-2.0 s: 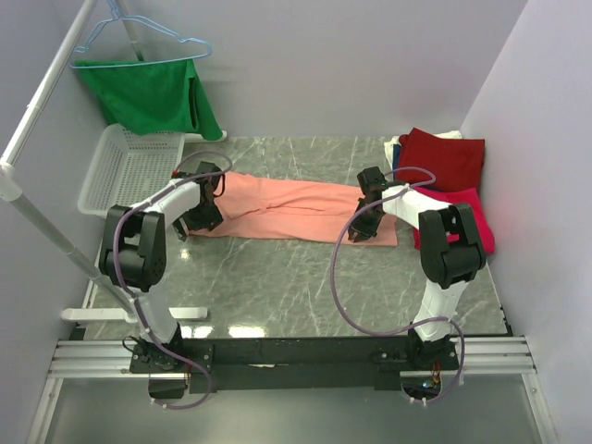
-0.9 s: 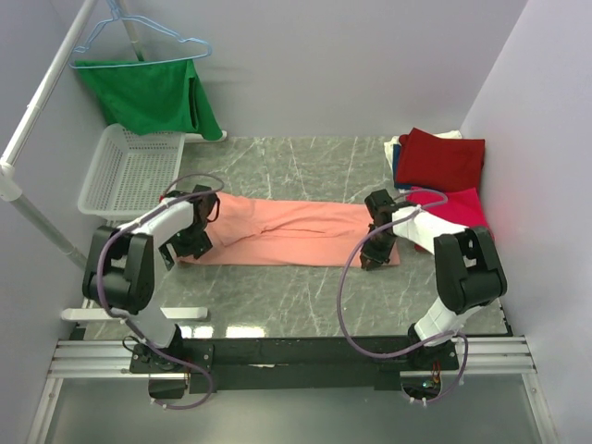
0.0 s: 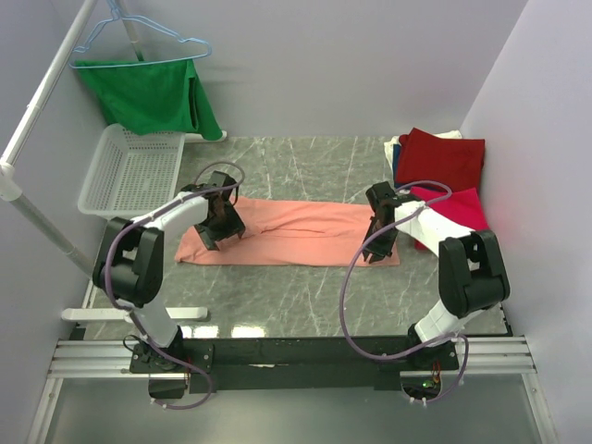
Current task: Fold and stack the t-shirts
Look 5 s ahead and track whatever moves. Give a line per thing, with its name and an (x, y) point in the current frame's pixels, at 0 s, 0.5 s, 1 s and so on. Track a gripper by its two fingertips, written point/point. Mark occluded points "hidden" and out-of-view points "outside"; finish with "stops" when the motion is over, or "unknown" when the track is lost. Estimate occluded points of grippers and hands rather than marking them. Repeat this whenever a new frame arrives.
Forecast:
robot's left gripper: (219, 248)/(239, 237) (224, 244)/(240, 235) (223, 243)/(237, 235) (224, 243)/(233, 238) (227, 244)/(228, 244) (228, 224)/(228, 224) (245, 210)/(245, 210) (244, 205)/(254, 203) (235, 189)/(251, 185) (228, 211)/(239, 208) (228, 221)/(240, 219)

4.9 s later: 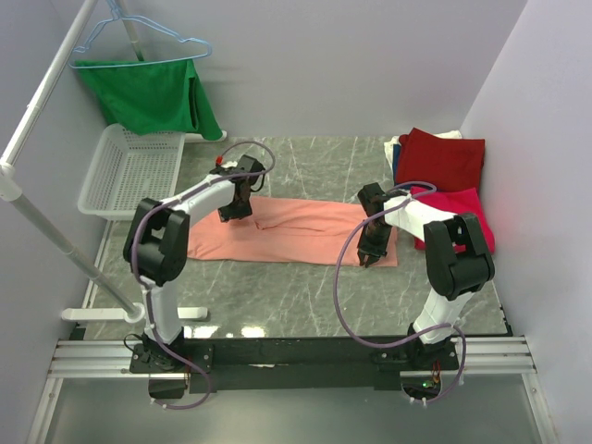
salmon pink t-shirt: (290, 231) (291, 230) (293, 227) (303, 218) (306, 213) (301, 217) (294, 223) (283, 234) (282, 231) (288, 220) (288, 220)
robot's left gripper: (227, 221)/(239, 218) (237, 208)/(248, 205) (243, 200)/(255, 198) (254, 180)/(267, 177) (258, 171)/(272, 166) (232, 142)/(255, 133) (227, 170)/(251, 160) (252, 185)/(274, 178) (279, 166)/(301, 159) (285, 166)/(308, 160) (244, 200)/(272, 193)
robot's right gripper: (362, 264)/(365, 265) (362, 264)/(364, 265) (362, 263)/(364, 264) (363, 260)/(366, 260) (368, 235)/(372, 236) (367, 256)/(371, 257) (339, 288)/(342, 288) (288, 313)/(292, 313) (282, 290)/(286, 289) (316, 264)/(321, 263) (332, 282)/(341, 282)

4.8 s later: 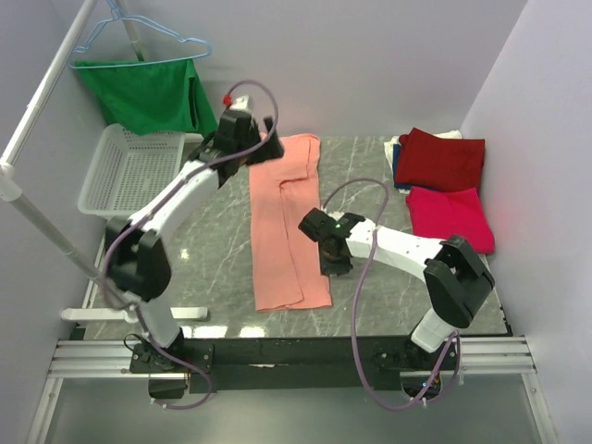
salmon pink t-shirt: (288, 220) (288, 220) (288, 220) (288, 220) (288, 221) (288, 224) (288, 230) (289, 231) (287, 220) (286, 206) (285, 198)
robot's left gripper: (256, 157)/(284, 150) (227, 261)/(255, 252) (244, 290)/(271, 283) (249, 312)/(274, 307) (256, 307)/(270, 302) (264, 306)/(264, 306) (257, 318)/(257, 318) (260, 320)/(260, 320) (257, 281)/(257, 281) (253, 232)/(253, 232) (254, 208)/(254, 208)
robot's right gripper: (330, 273)/(337, 273) (325, 294)/(336, 293) (324, 298)/(336, 298) (323, 300)/(333, 300) (322, 301)/(332, 301) (325, 303)/(325, 303) (334, 315)/(334, 315) (335, 316)/(335, 316) (326, 272)/(326, 272) (322, 225)/(322, 225) (319, 206)/(319, 206)

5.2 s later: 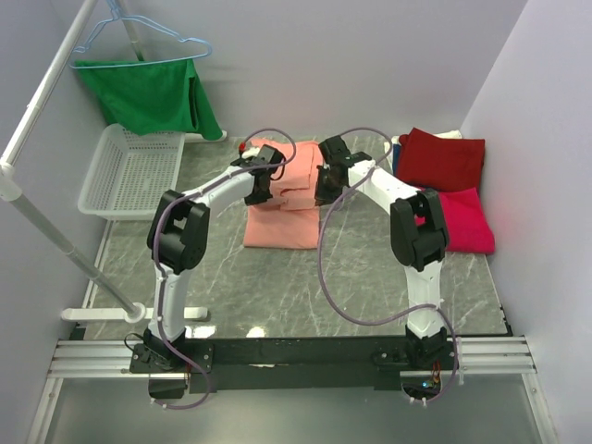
robot's left gripper: (254, 203)/(254, 203) (237, 184)/(255, 179) (233, 189)/(252, 183) (243, 230)/(261, 224) (247, 230)/(264, 224) (245, 241)/(260, 236) (249, 241)/(255, 239) (250, 241)/(250, 241) stops
robot's right gripper: (319, 204)/(319, 204) (323, 185)/(326, 186) (327, 200)/(331, 201) (323, 229)/(328, 231) (319, 238)/(324, 239) (320, 242)/(325, 243) (320, 245)/(325, 246) (319, 243)/(324, 244) (318, 244)/(324, 245) (313, 245)/(319, 246) (311, 247)/(311, 247)

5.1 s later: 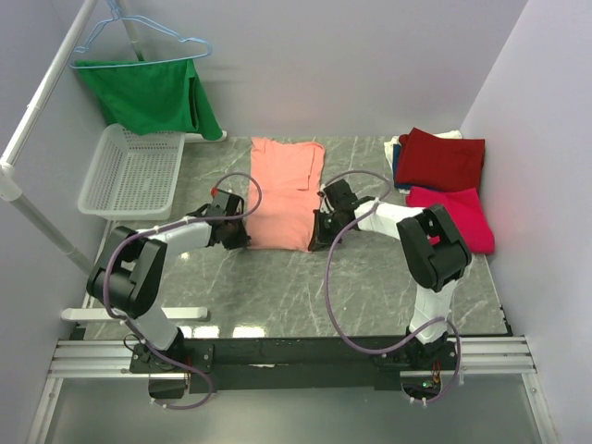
salmon pink t-shirt: (283, 195) (282, 222) (278, 243) (277, 235) (275, 225) (274, 220) (275, 216) stops
robot's left gripper: (249, 244)/(249, 244) (248, 270)/(248, 270) (240, 294)/(240, 294) (237, 271)/(237, 271) (232, 237)/(232, 237) (235, 200)/(235, 200) (240, 187)/(251, 185) (221, 175)/(245, 168) (196, 189)/(219, 177) (186, 190)/(210, 176) (177, 182)/(202, 166)
robot's right gripper: (310, 249)/(310, 249) (317, 277)/(317, 277) (320, 288)/(320, 288) (318, 261)/(318, 261) (315, 227)/(315, 227) (310, 205)/(310, 205) (312, 199)/(313, 199) (316, 192)/(326, 195) (311, 212)/(329, 217) (303, 212)/(319, 218) (294, 216)/(307, 222)

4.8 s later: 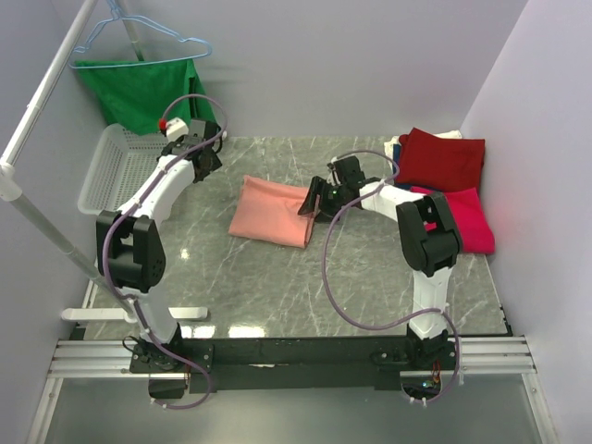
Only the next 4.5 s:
salmon pink t-shirt: (275, 213) (271, 212) (276, 214) (324, 217) (371, 209) (410, 198) (442, 195) (443, 201) (452, 201) (456, 201)
robot's left gripper: (182, 184)/(206, 169) (171, 180)/(195, 163) (165, 183)/(190, 166) (166, 182)/(190, 165) (167, 182)/(192, 165) (169, 182)/(194, 165) (170, 182)/(195, 165) (172, 183)/(197, 167) (174, 185)/(199, 169) (178, 186)/(202, 170)
robot's right gripper: (299, 214)/(314, 220) (292, 217)/(304, 223) (298, 223)/(298, 223) (349, 225)/(349, 225) (405, 216)/(405, 216) (434, 181)/(434, 181) (474, 194)/(474, 194) (473, 211)/(473, 211) (492, 200)/(492, 200) (486, 201)/(497, 206)

